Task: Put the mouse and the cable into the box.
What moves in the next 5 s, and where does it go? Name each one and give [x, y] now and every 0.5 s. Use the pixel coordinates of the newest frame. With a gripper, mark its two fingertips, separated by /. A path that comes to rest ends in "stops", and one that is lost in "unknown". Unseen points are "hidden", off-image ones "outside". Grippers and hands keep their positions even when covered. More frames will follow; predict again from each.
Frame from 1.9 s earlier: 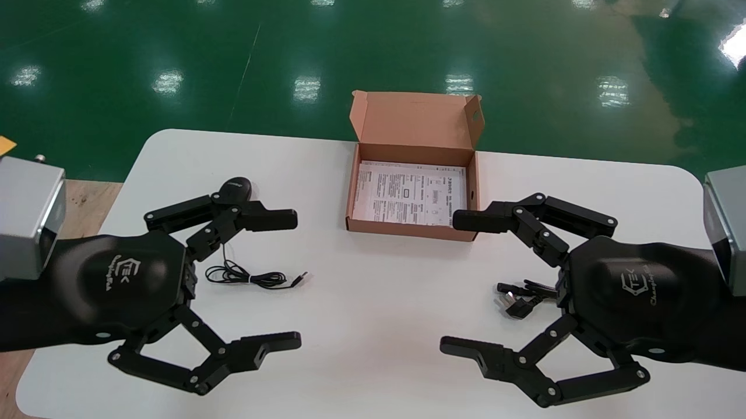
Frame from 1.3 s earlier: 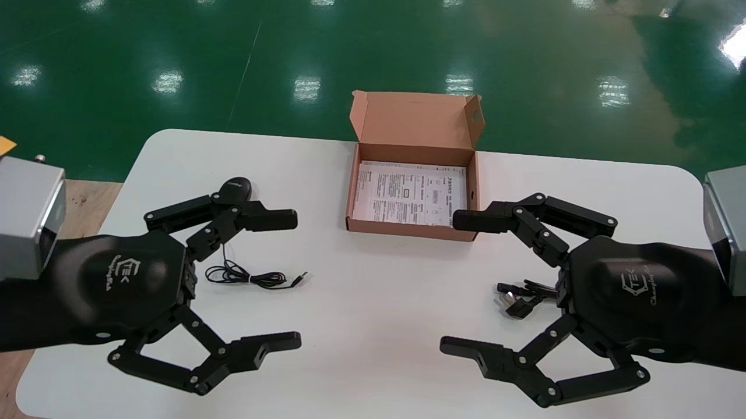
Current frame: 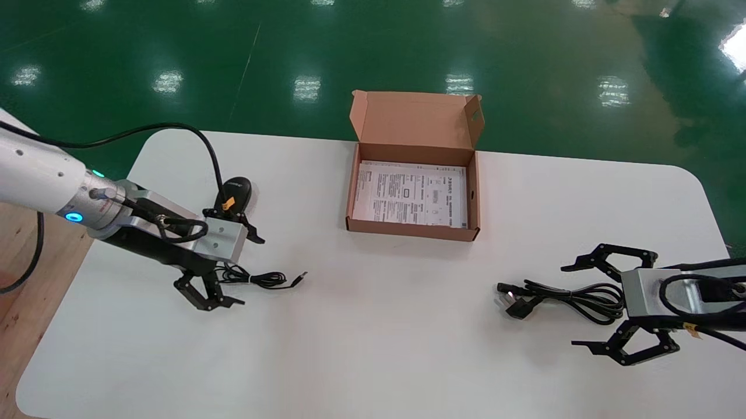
black wired mouse: [232, 201] [232, 201] [232, 201] [232, 201] [232, 201] [230, 189] [224, 154] hidden hidden [238, 23] [307, 72]
black bundled power cable: [564, 300] [564, 300] [564, 300] [564, 300] [564, 299] [559, 274] [524, 181] [418, 165] [419, 173] [411, 194] [410, 197]
robot's left gripper: [245, 297]/[263, 250] [239, 302]/[257, 258] [239, 302]/[256, 259] [241, 300]/[256, 261] [247, 293]/[256, 269] [255, 267]/[258, 259] [263, 84]/[263, 77] outside outside outside [320, 16]/[320, 9]
robot's right gripper: [575, 328]/[567, 271] [576, 316]/[567, 266] [576, 310]/[568, 262] [574, 308]/[567, 264] [569, 301]/[564, 271] [564, 274]/[562, 264] [512, 166]/[512, 161] [425, 161]/[425, 156] [424, 167]/[424, 162] [417, 185]/[417, 181] [435, 173]/[435, 164]

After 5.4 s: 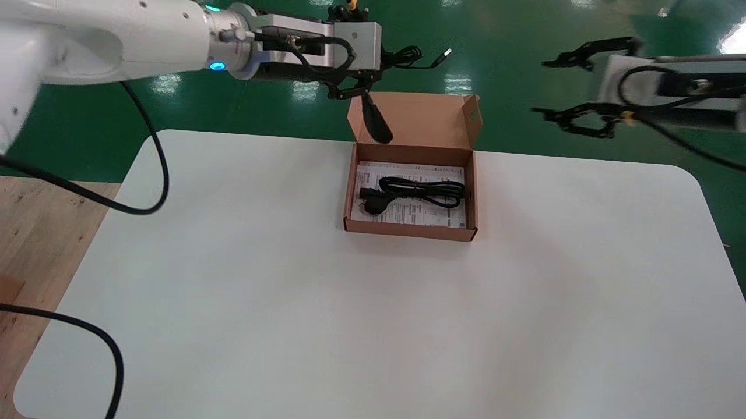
black wired mouse: [375, 120] [398, 120] [407, 160] [406, 170] stops
robot's left gripper: [391, 70]/[392, 64] [449, 96]/[450, 90] [455, 139]/[456, 134] [417, 187]/[417, 183] [407, 198]/[407, 193] [411, 213]/[411, 201] [421, 238]/[413, 207] [403, 248]/[386, 196] [350, 273]/[337, 202] [285, 343]/[284, 243] [282, 347]/[282, 246]
robot's right gripper: [550, 110]/[555, 86] [674, 127]/[692, 79] [701, 151]/[721, 94] [697, 167]/[714, 111] [701, 179]/[716, 124] [679, 178]/[697, 124] [606, 169]/[629, 115] [542, 180]/[566, 124] [489, 227]/[509, 160] [459, 327]/[466, 231] [459, 334]/[464, 235]

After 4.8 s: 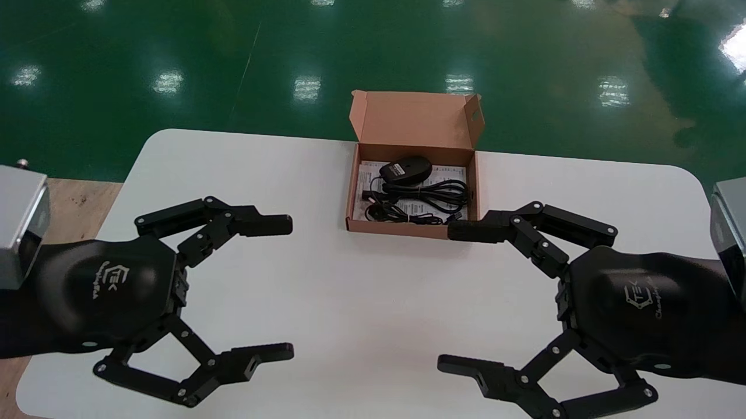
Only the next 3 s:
robot's left gripper: [278, 352]/[279, 248] [284, 343]/[284, 243] stops
robot's right gripper: [458, 341]/[463, 240] [459, 327]/[466, 231] stops

